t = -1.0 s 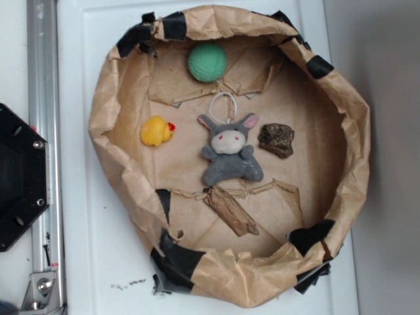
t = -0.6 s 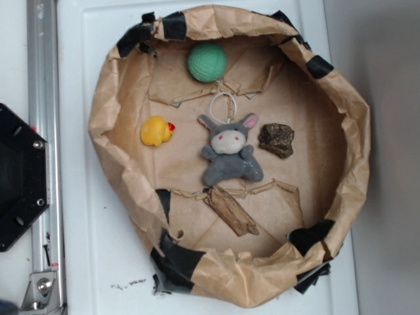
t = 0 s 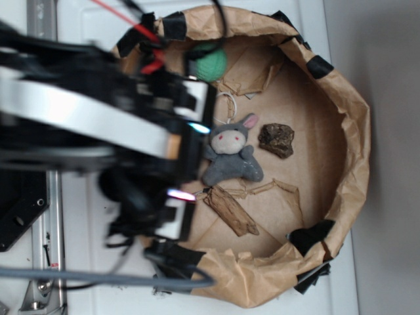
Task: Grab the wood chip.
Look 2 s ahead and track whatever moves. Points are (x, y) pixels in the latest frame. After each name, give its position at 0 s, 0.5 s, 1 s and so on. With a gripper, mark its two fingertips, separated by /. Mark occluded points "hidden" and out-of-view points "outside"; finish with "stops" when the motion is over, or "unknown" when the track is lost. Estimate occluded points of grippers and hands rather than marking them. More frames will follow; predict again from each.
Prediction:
grey plush donkey: (230, 150) hidden (229, 146) (226, 138) (222, 130)
black robot gripper: (202, 105)/(179, 215) (265, 131)/(229, 220) (263, 181)/(219, 250) (250, 189)/(215, 239) (240, 197)/(222, 224)

